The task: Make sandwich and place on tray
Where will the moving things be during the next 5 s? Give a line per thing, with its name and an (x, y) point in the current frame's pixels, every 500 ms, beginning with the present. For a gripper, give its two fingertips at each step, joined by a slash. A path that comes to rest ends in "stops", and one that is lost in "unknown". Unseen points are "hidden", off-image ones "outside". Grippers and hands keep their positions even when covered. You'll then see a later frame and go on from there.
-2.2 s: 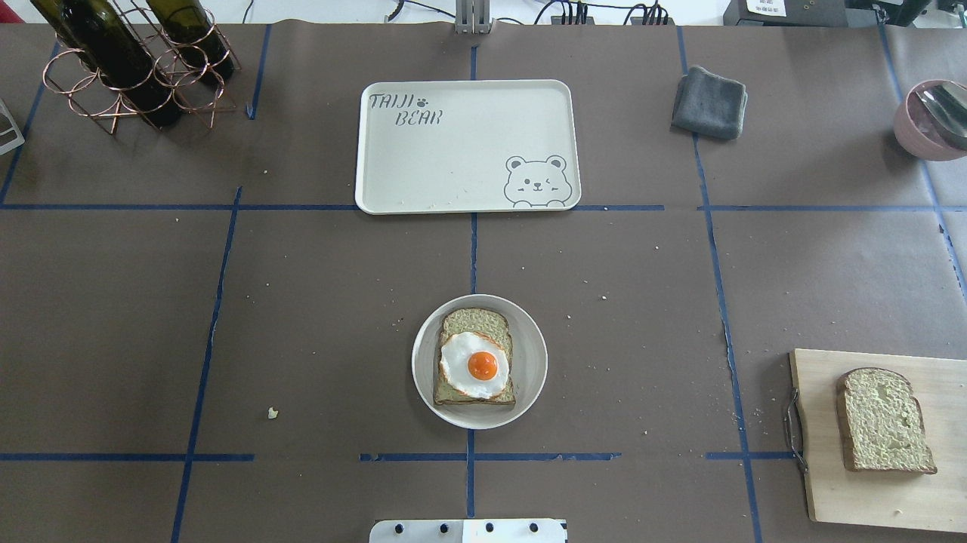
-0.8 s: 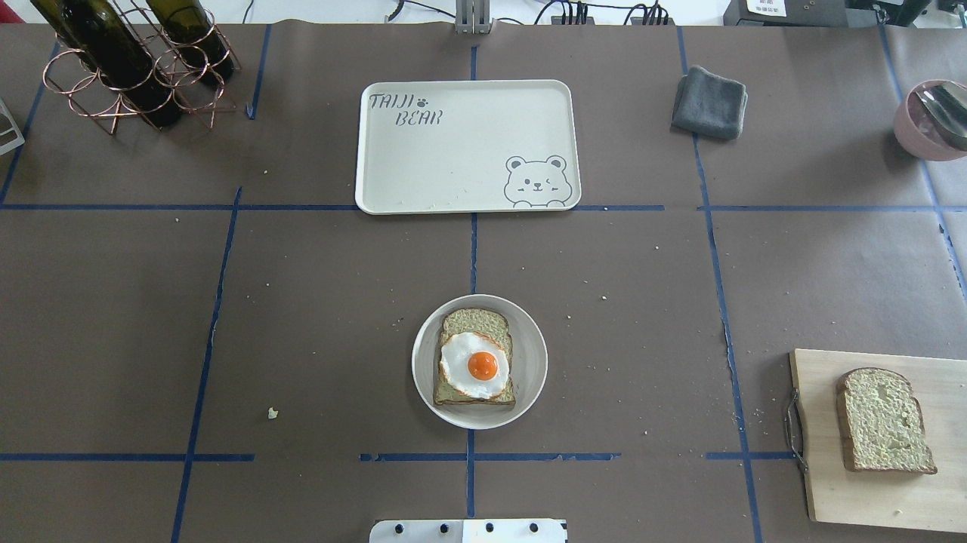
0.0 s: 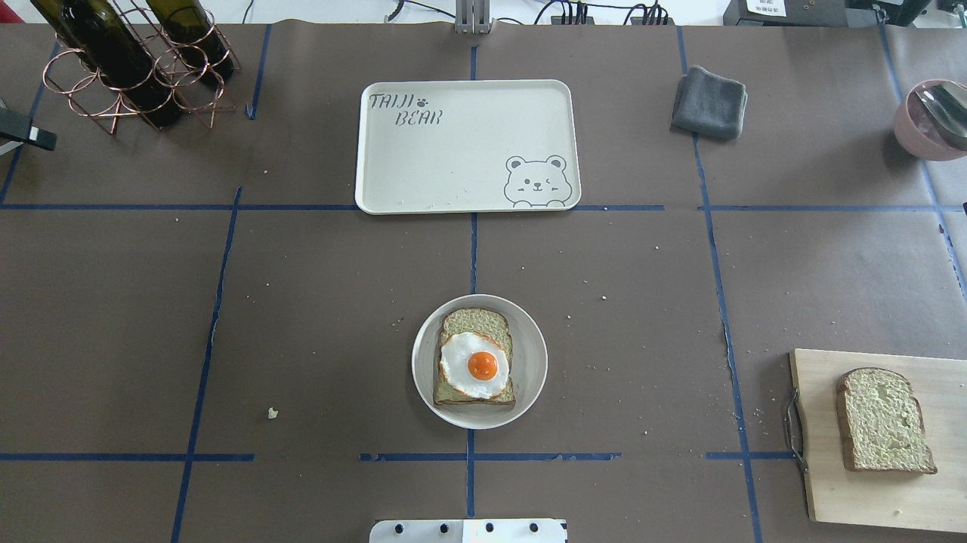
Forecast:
plain bread slice: (885, 421) (885, 421) (885, 421) (885, 421) (885, 421) (885, 421) (885, 421) (885, 421) (886, 422) (882, 425) (870, 406)
robot's left gripper: outside/(50, 145) (76, 175)/(124, 175) (86, 183)/(134, 181) (85, 185)/(132, 184) stops
robot's right gripper: outside outside (931, 331)/outside (910, 389)/(963, 393) (905, 410)/(954, 411) (902, 423)/(944, 422) (905, 430)/(940, 429) (902, 432)/(937, 430) (904, 432)/(928, 431) (909, 430)/(916, 430) (898, 411)/(903, 411)

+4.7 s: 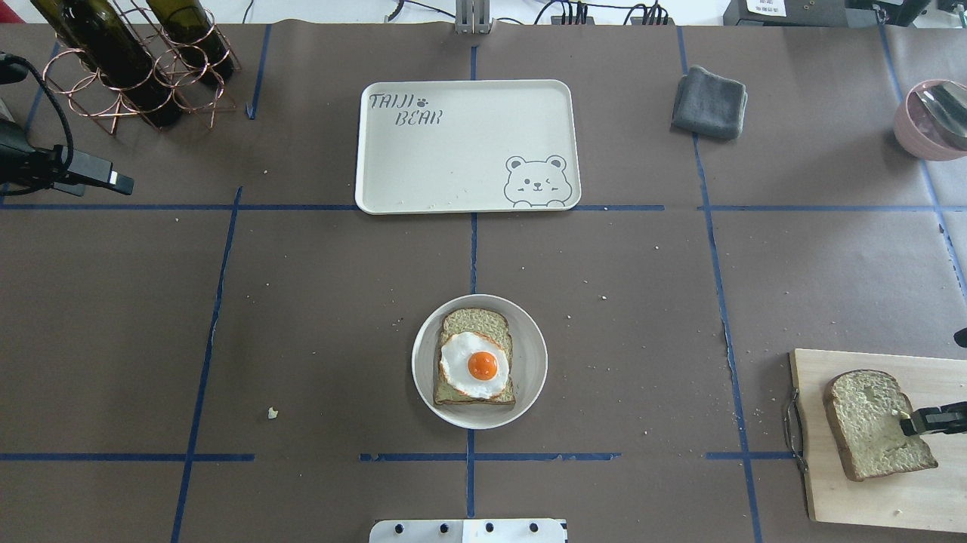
plain bread slice: (878, 425) (866, 395) (837, 339) (668, 311) (512, 298) (464, 351) (470, 351) (475, 349) stops
robot's left gripper: (81, 190)/(127, 189) (81, 190)/(127, 190) (81, 190)/(128, 189) (83, 190)/(129, 189) (85, 189)/(131, 187) (86, 188)/(132, 186) (86, 188)/(132, 187) (91, 185)/(136, 183) (111, 177)/(157, 175) (225, 216)/(273, 209) (334, 285)/(384, 276)
robot's right gripper: (905, 427)/(911, 427) (898, 398)/(901, 398) (882, 339)/(885, 339) (741, 265)/(744, 266) (537, 304)/(541, 305) (493, 362)/(497, 363) (499, 358)/(503, 359) (505, 354)/(511, 354) (501, 339)/(538, 346) (561, 299)/(621, 309) (642, 262)/(703, 260)

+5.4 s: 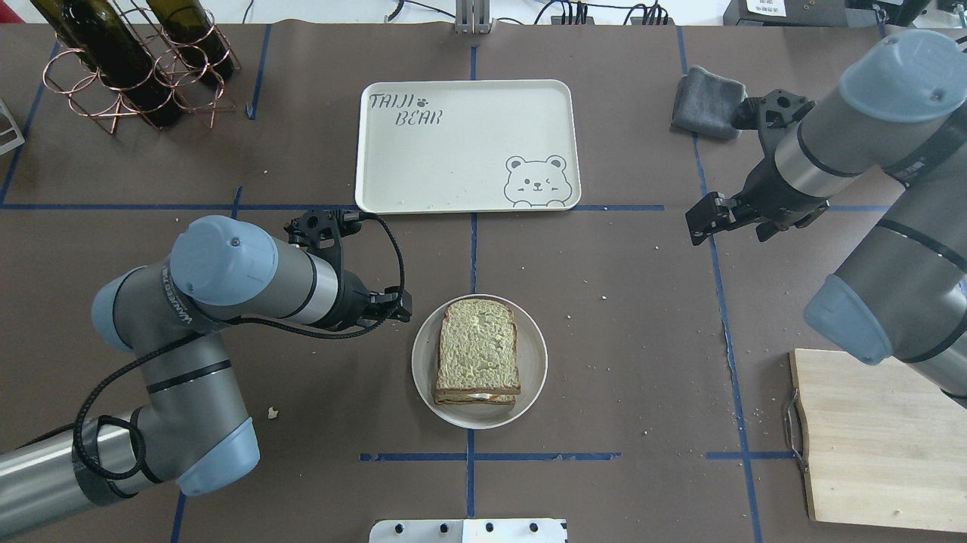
plain bread slice: (478, 348) (478, 348) (478, 348) (483, 351) (494, 331) (495, 263) (484, 172) (476, 130) (471, 113) (471, 123) (471, 124)
round white plate: (479, 360) (479, 360) (479, 360) (484, 363) (495, 345) (498, 279) (489, 188) (481, 144) (476, 125) (476, 136) (476, 137)
bread slice with egg: (474, 359) (474, 359) (474, 359) (479, 361) (490, 343) (494, 281) (486, 192) (479, 149) (474, 130) (474, 139) (474, 140)
fried egg: (474, 365) (474, 365) (474, 365) (479, 367) (490, 348) (494, 281) (486, 189) (480, 146) (476, 127) (476, 136) (476, 137)
robot's left gripper: (366, 321)/(406, 315) (392, 357)/(420, 354) (406, 372)/(430, 370) (419, 373)/(423, 373) (433, 359)/(436, 359) (433, 308)/(435, 307) (439, 219)/(441, 217) (437, 170)/(439, 167) (441, 171)/(443, 169) (440, 183)/(446, 174) (391, 185)/(422, 148)
robot's right gripper: (693, 240)/(754, 237) (715, 233)/(775, 230) (717, 231)/(777, 228) (717, 231)/(777, 229) (742, 232)/(802, 228) (798, 236)/(857, 229) (831, 231)/(889, 224) (843, 225)/(902, 219) (845, 223)/(903, 216) stops

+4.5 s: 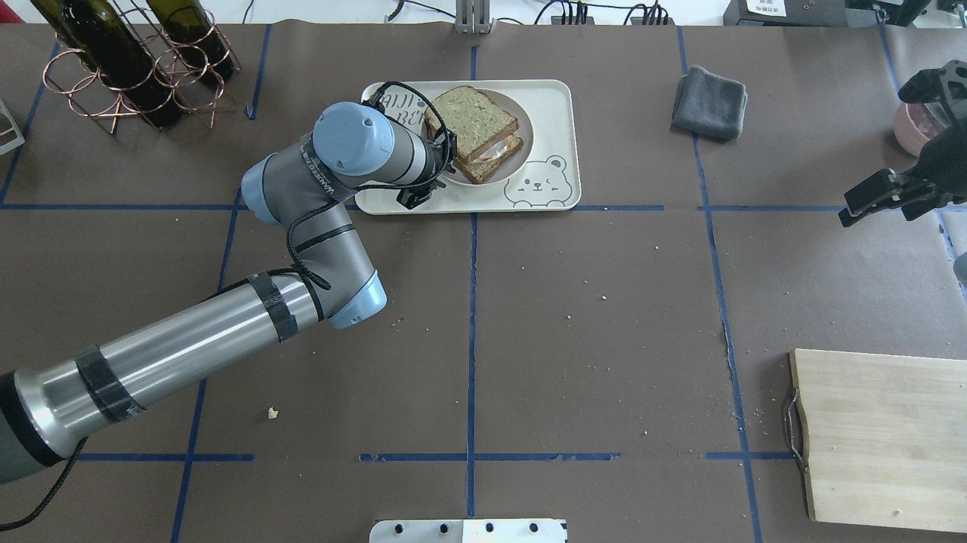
robot's left gripper: (438, 184)/(446, 172) (385, 185)/(418, 147) (285, 161)/(336, 135) (111, 131)/(177, 135) (4, 100)/(71, 111) outside/(36, 140) outside outside outside outside outside
robot's right gripper: (844, 221)/(902, 215) (843, 214)/(902, 209) (884, 193)/(945, 189) (953, 184)/outside outside outside outside outside outside outside outside

